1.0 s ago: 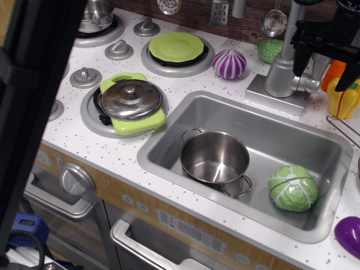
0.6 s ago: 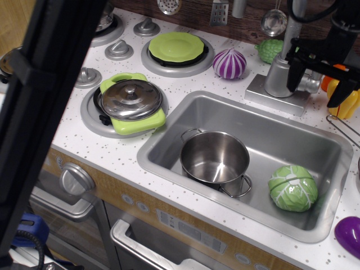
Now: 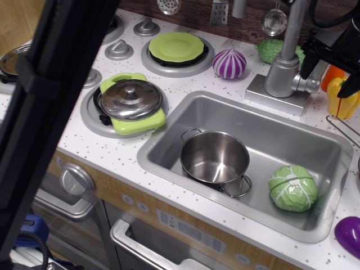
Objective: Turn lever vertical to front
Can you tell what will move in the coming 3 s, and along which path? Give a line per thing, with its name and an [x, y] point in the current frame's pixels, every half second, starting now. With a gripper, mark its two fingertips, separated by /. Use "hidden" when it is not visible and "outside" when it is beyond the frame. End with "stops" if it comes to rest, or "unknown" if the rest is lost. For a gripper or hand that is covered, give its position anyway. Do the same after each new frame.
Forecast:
silver faucet lever: [317, 71] [317, 71] [317, 71] [315, 76] [311, 86] [309, 94] [308, 98]
black robot gripper: [304, 78]/[341, 97] [305, 59]/[342, 77] [313, 52]/[338, 66] [311, 66]/[330, 75] [303, 87]/[322, 94] [299, 103]/[316, 108] [299, 110]/[313, 115]

